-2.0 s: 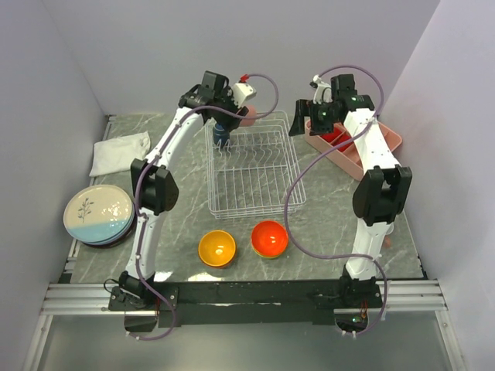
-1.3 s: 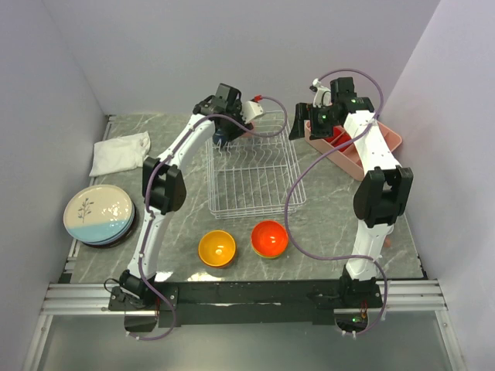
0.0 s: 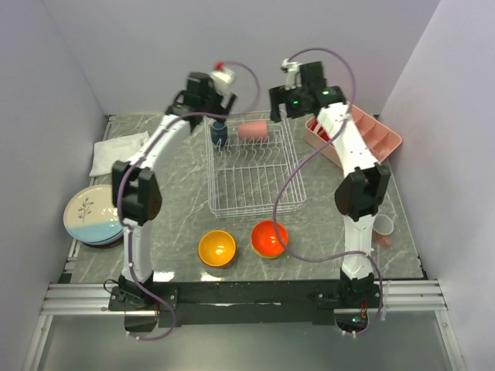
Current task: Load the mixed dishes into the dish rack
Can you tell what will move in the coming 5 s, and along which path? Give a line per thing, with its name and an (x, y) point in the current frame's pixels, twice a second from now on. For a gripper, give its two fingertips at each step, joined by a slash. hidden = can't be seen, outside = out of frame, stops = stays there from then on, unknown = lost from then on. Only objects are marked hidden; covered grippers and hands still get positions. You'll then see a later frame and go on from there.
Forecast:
pink cup: (252, 130) (252, 130) (252, 130) (252, 130) (258, 129) (263, 128) (264, 127) (265, 126) (267, 126) stops
robot's left gripper: (206, 99)/(226, 111) (149, 108)/(174, 107) (173, 123)/(187, 124) (233, 131)/(233, 131) (235, 127)/(235, 127) (240, 131)/(240, 131) (240, 128)/(240, 128) (247, 128)/(247, 128) (256, 125)/(256, 125) (252, 127)/(259, 129) (220, 94)/(237, 99)
robot's right gripper: (270, 118)/(292, 112) (238, 127)/(261, 121) (238, 115)/(239, 115) (263, 123)/(263, 123) (265, 125)/(265, 125) (277, 127)/(277, 127) (277, 127)/(277, 127) (278, 127)/(278, 127) (283, 127)/(287, 127) (304, 114)/(321, 114) (366, 176)/(391, 169)

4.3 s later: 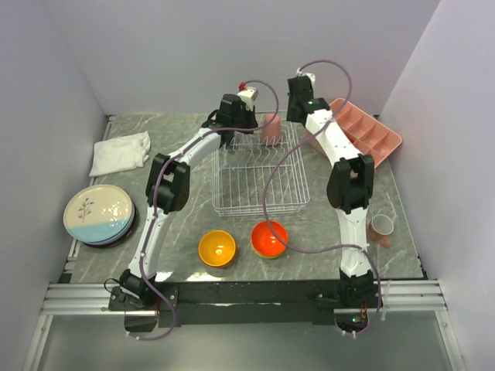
terracotta mug: (380, 230) hidden (380, 230) (379, 230) (379, 225) (360, 196) (308, 135) (275, 127) (265, 131) stops
robot's left gripper: (258, 125)/(258, 126) (236, 98)/(252, 103) (211, 118)/(228, 126) (191, 118)/(208, 129) (206, 123)/(221, 136) (212, 117)/(230, 130) (222, 120)/(227, 115) (237, 123)/(238, 117) (250, 126)/(249, 124) (255, 132)/(254, 129) (257, 132)/(256, 130)
robot's right gripper: (294, 117)/(300, 118) (339, 146)/(363, 140) (371, 198)/(395, 191) (360, 219)/(377, 214) (369, 227)/(374, 226) (365, 179)/(365, 179) (315, 127)/(315, 127) (279, 119)/(279, 119) (267, 124)/(267, 124) stops

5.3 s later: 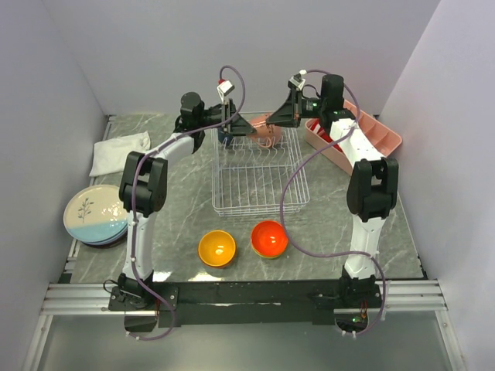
terracotta mug: (263, 128) (249, 118) (248, 114) (249, 118) (250, 123) (250, 125) (251, 126) (251, 127) (251, 128) (251, 128) hidden
robot's left gripper: (257, 134)/(257, 132) (243, 124)/(246, 121) (236, 109)/(246, 113) (232, 115)/(242, 125) (238, 122)/(246, 133) (239, 123)/(245, 135) (239, 123)/(244, 136) (240, 123)/(245, 136) (241, 123)/(245, 136) (241, 123)/(245, 137) (242, 128)/(243, 143)
robot's right gripper: (265, 122)/(265, 122) (289, 113)/(291, 126) (295, 120)/(299, 132) (297, 128)/(304, 139) (299, 129)/(307, 140) (302, 131)/(309, 142) (300, 140)/(312, 149) (297, 157)/(314, 158) (301, 164)/(311, 164) (302, 168)/(302, 168) (302, 174)/(302, 174)

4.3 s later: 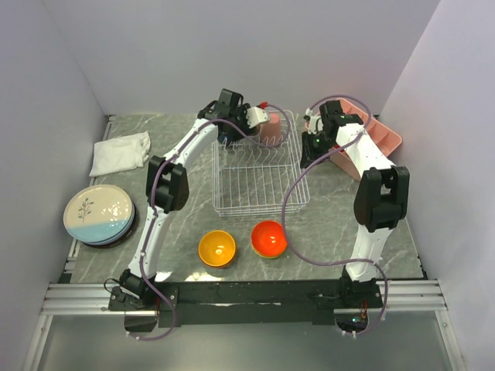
terracotta mug: (251, 128) hidden hidden hidden (248, 138) stops
dark blue cup: (226, 131) (224, 136) (222, 140) stops
robot's left gripper: (241, 123)/(245, 137) (242, 125)/(245, 139) (241, 131)/(239, 145) (245, 121)/(242, 142) (245, 120)/(243, 142) (229, 93)/(235, 118) (183, 113)/(207, 126) (100, 158)/(127, 165) (67, 219)/(67, 219) (69, 254)/(69, 254) (63, 239)/(63, 239)
robot's right gripper: (302, 167)/(304, 167) (302, 171)/(302, 171) (302, 175)/(302, 175) (301, 175)/(301, 175) (301, 175)/(301, 175) (297, 178)/(309, 177) (305, 165)/(327, 159) (273, 165)/(290, 154) (232, 166)/(243, 159) (241, 176)/(250, 169) (249, 179)/(261, 169)

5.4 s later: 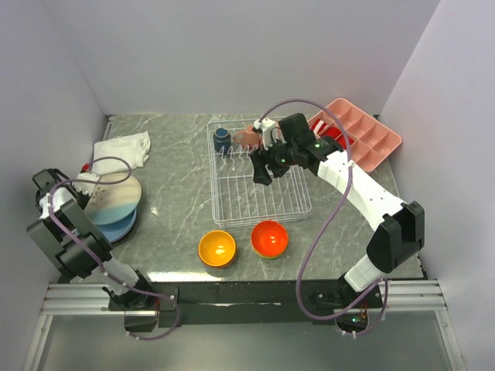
cream and blue plate with sprig: (110, 199) (131, 197) (147, 199) (148, 198) (150, 198) (153, 196) (157, 192) (155, 171) (158, 158) (167, 153) (179, 147)
blue plate: (104, 217) (121, 217) (135, 220) stops
dark plate: (105, 220) (121, 220) (135, 221) stops
robot's left gripper: (75, 215)/(75, 215) (94, 207)/(94, 207) (87, 201)/(99, 204) (109, 185)/(121, 186) (121, 189)/(129, 189) (136, 188)/(137, 188) (137, 177)/(138, 177) (134, 141)/(135, 142) (141, 133)/(142, 133) (147, 126)/(148, 126) (155, 117)/(156, 117)
robot's right gripper: (254, 180)/(267, 168) (257, 179)/(271, 166) (259, 181)/(273, 168) (261, 183)/(275, 170) (268, 190)/(283, 176) (278, 189)/(293, 175) (279, 188)/(294, 175) (279, 187)/(294, 174) (272, 177)/(286, 163) (237, 156)/(240, 147) (220, 142)/(216, 139)

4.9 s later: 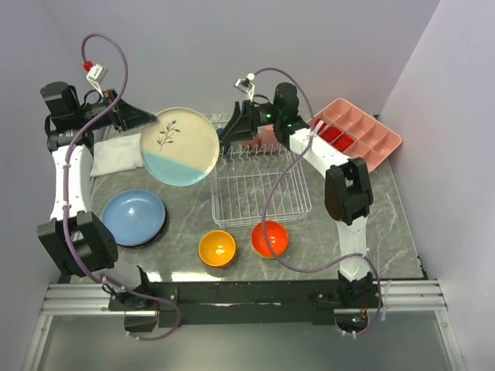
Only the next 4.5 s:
cream and blue plate with sprig: (179, 147) (179, 149) (209, 143) (263, 130) (286, 132) (295, 135) (294, 138) (294, 141) stops
robot's left gripper: (155, 117)/(155, 117) (157, 117)/(157, 117) (156, 117)/(159, 118) (142, 122)/(156, 122) (140, 122)/(155, 123) (141, 124)/(155, 125) (141, 125)/(156, 127) (144, 126)/(159, 128) (119, 153)/(139, 153) (99, 203)/(117, 204)
robot's right gripper: (222, 141)/(218, 138) (203, 155)/(202, 154) (207, 144)/(207, 144) (278, 121)/(281, 120) (297, 123)/(300, 122) (297, 126)/(300, 125) (296, 127)/(299, 126) (294, 140)/(297, 140) (285, 134)/(310, 129) (285, 125)/(311, 118)

